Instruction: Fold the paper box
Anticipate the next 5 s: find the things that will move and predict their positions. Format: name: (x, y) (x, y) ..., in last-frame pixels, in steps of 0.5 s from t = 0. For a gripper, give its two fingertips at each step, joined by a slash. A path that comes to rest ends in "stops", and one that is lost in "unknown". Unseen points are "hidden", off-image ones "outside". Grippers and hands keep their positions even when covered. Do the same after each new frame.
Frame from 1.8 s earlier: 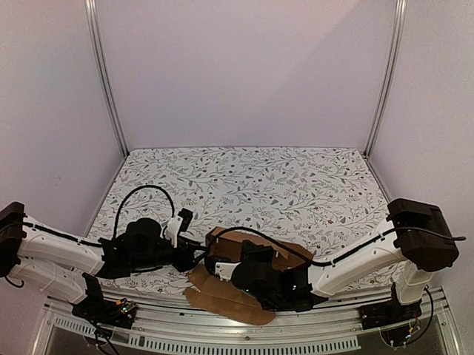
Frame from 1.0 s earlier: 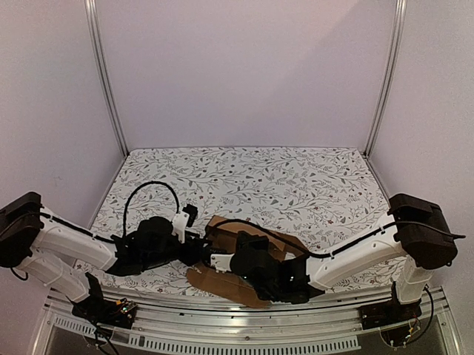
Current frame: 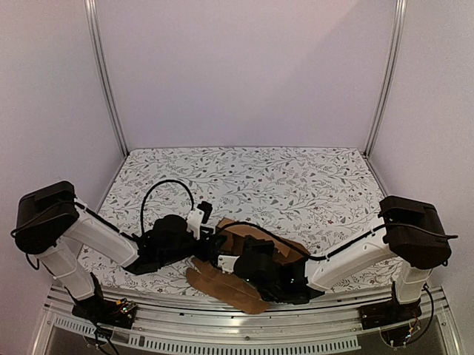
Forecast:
brown cardboard box: (244, 264) (244, 264) (244, 265) (244, 265) (246, 268) (250, 273) (254, 276) stops
robot's left gripper: (213, 231)/(226, 237) (219, 236)/(225, 240) (224, 236)/(224, 236) (225, 233)/(226, 234) (233, 233)/(233, 234) (239, 237)/(239, 238) (241, 240)/(242, 240) (241, 240)/(242, 241) (239, 239)/(245, 245) (241, 237)/(248, 242) (246, 237)/(247, 238)
robot's right gripper: (247, 237)/(247, 237) (247, 237)/(247, 237) (242, 239)/(243, 234) (239, 242)/(247, 219) (254, 223)/(272, 197) (258, 212)/(263, 208) (245, 213)/(245, 213) (239, 222)/(239, 222) (236, 225)/(236, 225) stops

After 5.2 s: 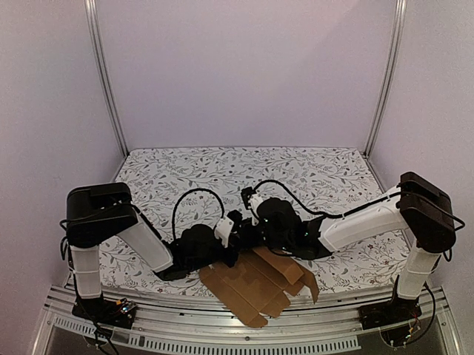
brown cardboard box: (257, 274) (256, 275) (256, 274) (256, 273) (254, 272) (249, 263) (245, 256) (244, 254) (249, 251) (254, 250) (254, 247)
robot's left gripper: (246, 237)/(247, 238) (245, 238)/(245, 238) (243, 237)/(245, 238) (241, 236)/(245, 240) (244, 237)/(245, 238) (227, 230)/(228, 231) (217, 230)/(218, 230) (216, 231)/(217, 231) (222, 232)/(223, 233) (230, 236)/(231, 236) (230, 236)/(231, 236)
robot's right gripper: (234, 228)/(234, 228) (236, 228)/(242, 227) (240, 232)/(240, 232) (240, 232)/(240, 232) (242, 233)/(242, 233) (263, 221)/(263, 221) (285, 228)/(285, 228) (282, 226)/(282, 226) (273, 227)/(273, 227) (271, 220)/(271, 220) (276, 216)/(276, 216)

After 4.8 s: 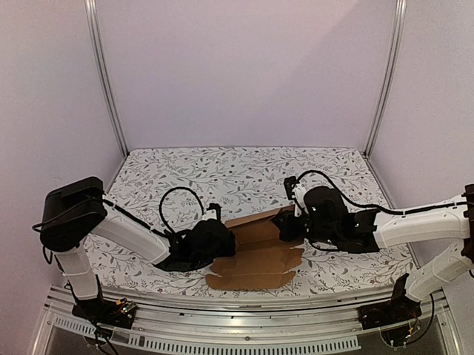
brown cardboard box: (256, 249) (250, 242) (244, 231) (241, 213) (238, 206) (235, 209) (232, 217) (226, 224) (224, 224) (220, 232) (215, 236)
robot's left gripper: (232, 237)/(233, 237) (224, 236)/(225, 236) (220, 236)/(221, 236) (223, 228)/(223, 228) (222, 222)/(222, 221) (219, 221)/(219, 221) (210, 221)/(211, 221) (207, 218)/(208, 218) (207, 213)/(208, 212) (199, 209)/(200, 209) (199, 208)/(200, 208)
robot's right gripper: (273, 217)/(273, 217) (290, 210)/(290, 210) (302, 220)/(302, 220) (284, 214)/(284, 214) (267, 196)/(267, 196) (256, 192)/(256, 192) (254, 210)/(254, 210) (255, 223)/(255, 223) (271, 225)/(271, 224) (301, 234)/(309, 222) (288, 234)/(295, 219)

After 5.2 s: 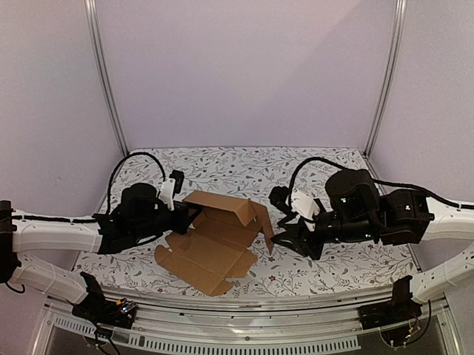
brown cardboard box: (213, 238) (209, 238) (205, 235) (204, 232) (207, 233) (207, 232) (206, 233) (208, 235) (213, 238) (229, 250) (228, 260)
robot's left gripper: (199, 208)/(200, 208) (197, 206)/(198, 207) (187, 207)/(188, 207) (183, 208)/(184, 208) (182, 211)/(183, 211) (179, 213)/(180, 213) (178, 215)/(178, 215) (176, 218)/(188, 217) (175, 219)/(194, 218) (177, 224)/(195, 229) (197, 217)/(200, 219)
robot's right gripper: (272, 240)/(278, 226) (253, 244)/(257, 232) (241, 241)/(248, 226) (232, 224)/(243, 213) (231, 215)/(245, 205) (230, 209)/(241, 203) (235, 204)/(237, 203) (235, 203)/(236, 203) (235, 200)/(236, 199) (246, 215)/(247, 215) (234, 221)/(235, 220)

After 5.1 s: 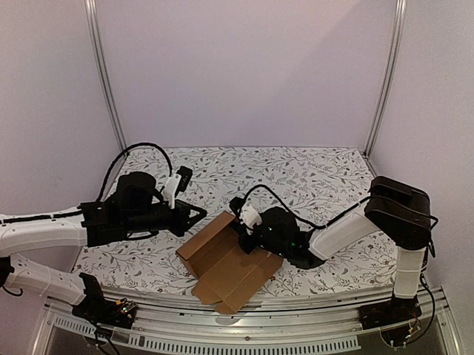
robot's left gripper: (205, 213)/(205, 213) (225, 210)/(225, 210) (232, 215)/(232, 215) (234, 220)/(234, 220) (235, 223)/(236, 223) (235, 223)/(235, 223) (233, 223)/(234, 223) (233, 223)/(233, 223) (231, 223)/(231, 223) (230, 222)/(230, 222) (219, 213)/(223, 214)
robot's right gripper: (231, 223)/(232, 222) (229, 226)/(229, 225) (229, 230)/(230, 229) (228, 229)/(230, 228) (229, 233)/(233, 230) (229, 232)/(233, 229) (227, 230)/(232, 226) (228, 228)/(228, 227) (226, 234)/(235, 227) (236, 241)/(249, 229) (254, 243)/(272, 227)

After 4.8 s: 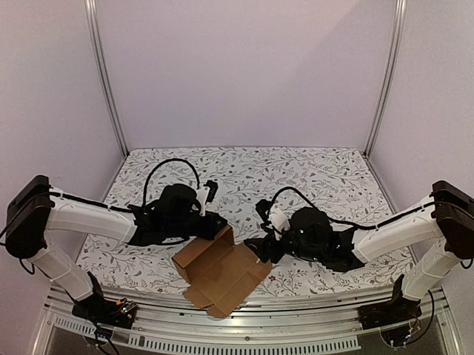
brown cardboard box: (220, 268) (220, 268) (220, 268) (220, 268) (220, 268) (220, 267) (218, 264) (215, 258) (217, 259) (221, 262) (223, 263)
robot's left gripper: (225, 222)/(226, 222) (203, 203)/(215, 206) (185, 228)/(204, 235) (197, 231)/(218, 245) (199, 234)/(217, 251) (200, 238)/(211, 249) (195, 235)/(203, 242) (193, 239)/(200, 244) (200, 253)/(210, 258) (208, 258)/(221, 259) (201, 252)/(217, 249)
robot's right gripper: (245, 242)/(261, 227) (270, 252)/(289, 237) (273, 272)/(294, 259) (272, 279)/(293, 267) (273, 281)/(294, 269) (271, 281)/(293, 269) (270, 283)/(291, 271) (247, 267)/(268, 259) (235, 256)/(254, 250) (245, 257)/(265, 249) (255, 259)/(273, 252)

